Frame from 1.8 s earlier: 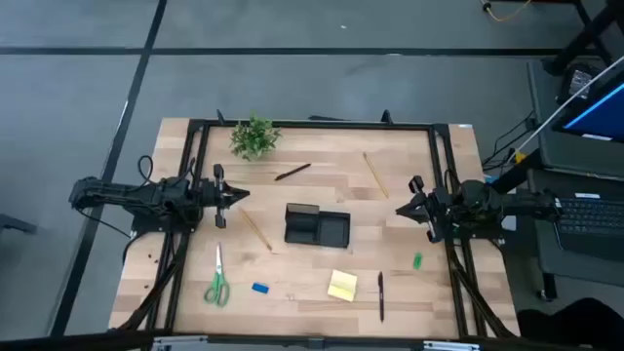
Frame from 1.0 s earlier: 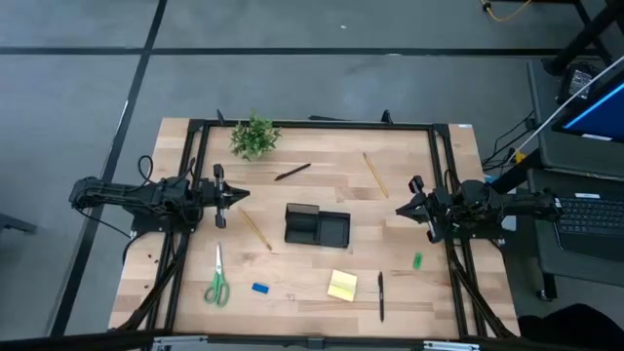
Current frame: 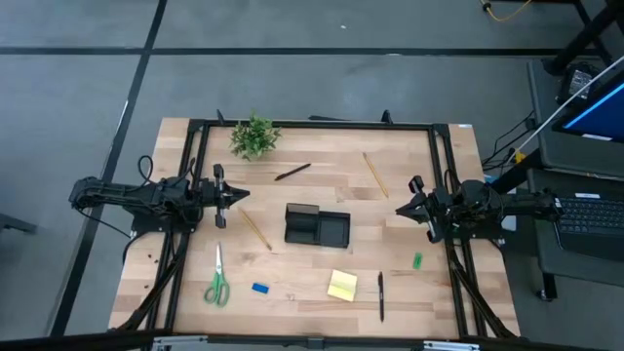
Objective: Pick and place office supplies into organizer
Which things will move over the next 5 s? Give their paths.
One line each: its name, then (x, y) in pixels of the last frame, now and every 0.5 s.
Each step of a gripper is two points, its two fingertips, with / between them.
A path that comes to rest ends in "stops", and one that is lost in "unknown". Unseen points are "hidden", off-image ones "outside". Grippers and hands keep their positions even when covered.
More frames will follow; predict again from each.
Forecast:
robot's right gripper: (397, 213)/(397, 211) (397, 213)/(397, 211) (397, 213)/(397, 211) (397, 213)/(397, 211) (397, 213)/(397, 211) (397, 213)/(397, 211) (397, 213)/(397, 211) (397, 213)/(397, 211) (397, 213)/(396, 212) (401, 209)/(401, 208) (397, 189)/(397, 188)

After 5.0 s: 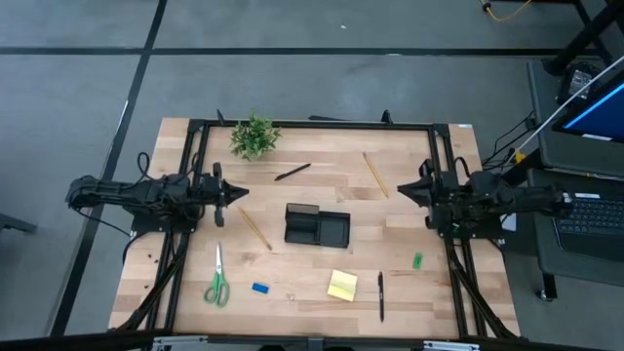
robot's left gripper: (249, 191)/(249, 191) (263, 186)/(263, 186) (267, 180)/(267, 180) stops
robot's right gripper: (397, 189)/(397, 188) (374, 180)/(375, 179) (370, 173)/(371, 173) (372, 171)/(374, 168) stops

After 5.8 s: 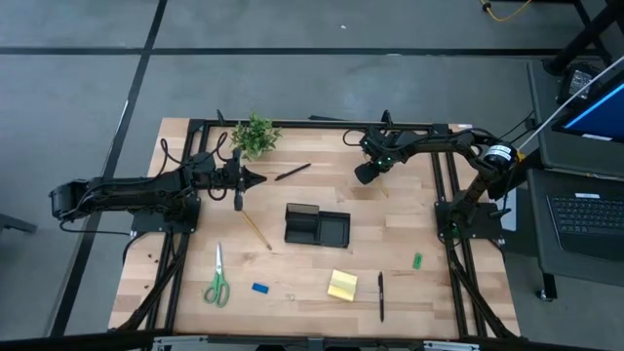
yellow wooden pencil: (375, 175) (376, 175) (377, 174) (377, 173) (373, 168) (369, 163) (359, 163) (344, 167) (332, 175) (322, 184) (306, 195)
robot's right gripper: (370, 172)/(375, 169) (371, 172)/(374, 170) (373, 171)/(375, 170) (373, 171)/(374, 170) (373, 171)/(374, 170) (366, 162)/(367, 162) (357, 160)/(358, 159) (340, 167)/(340, 166) (324, 174)/(324, 173) (310, 182)/(310, 180) (296, 194)/(296, 193)

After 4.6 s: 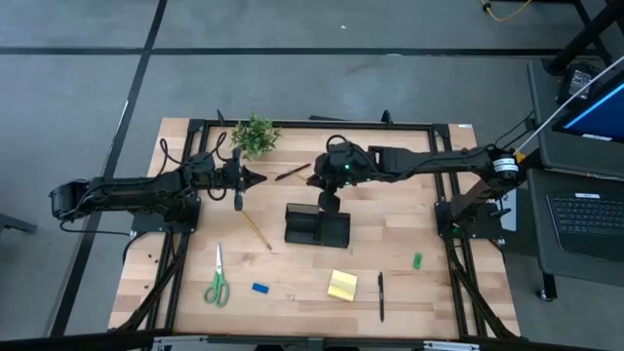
yellow wooden pencil: (320, 186) (302, 197) (304, 200) (305, 203) (303, 205) (301, 207) (301, 210) (297, 210) stops
robot's left gripper: (267, 178)/(267, 178) (267, 178)/(267, 179) (267, 178)/(267, 179) (267, 178)/(267, 178) (267, 178)/(267, 178) (267, 178)/(267, 178) (267, 178)/(267, 178) (267, 178)/(267, 178) (267, 178)/(267, 179) (265, 181)/(265, 182) (262, 191)/(262, 191)
robot's right gripper: (306, 184)/(307, 182) (295, 196)/(295, 194) (295, 197)/(295, 195) (301, 200)/(301, 198) (296, 202)/(296, 200) (295, 204)/(295, 202) (296, 207)/(296, 204) (296, 209)/(297, 203) (299, 200)/(299, 194) (320, 182)/(320, 182) (324, 174)/(324, 173)

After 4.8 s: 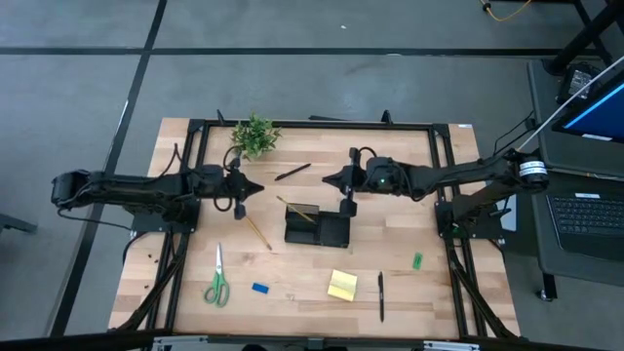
robot's left gripper: (264, 189)/(264, 189) (259, 194)/(259, 195) (260, 211)/(260, 212) (257, 239)/(257, 239) (259, 271)/(259, 271) (266, 286)/(265, 290) (265, 288)/(264, 298) (261, 281)/(261, 292) (259, 284)/(258, 294) (259, 286)/(258, 291) (268, 281)/(267, 287)

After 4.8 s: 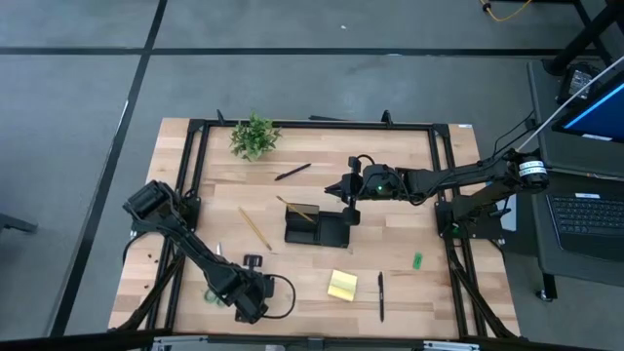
robot's left gripper: (261, 286)/(260, 292) (274, 265)/(273, 271) (285, 239)/(286, 244) (296, 228)/(296, 234) (296, 226)/(297, 232) (298, 227)/(298, 233) (297, 229)/(298, 235) (298, 230)/(298, 239) (285, 233)/(285, 237) (270, 221)/(270, 221) (264, 214)/(264, 214)
robot's right gripper: (325, 191)/(325, 190) (325, 191)/(325, 190) (326, 192)/(326, 190) (327, 193)/(328, 192) (327, 193)/(328, 192) (327, 193)/(328, 192) (327, 193)/(328, 192) (327, 193)/(328, 192) (328, 197)/(328, 195) (330, 197)/(330, 196) (338, 184)/(338, 184)

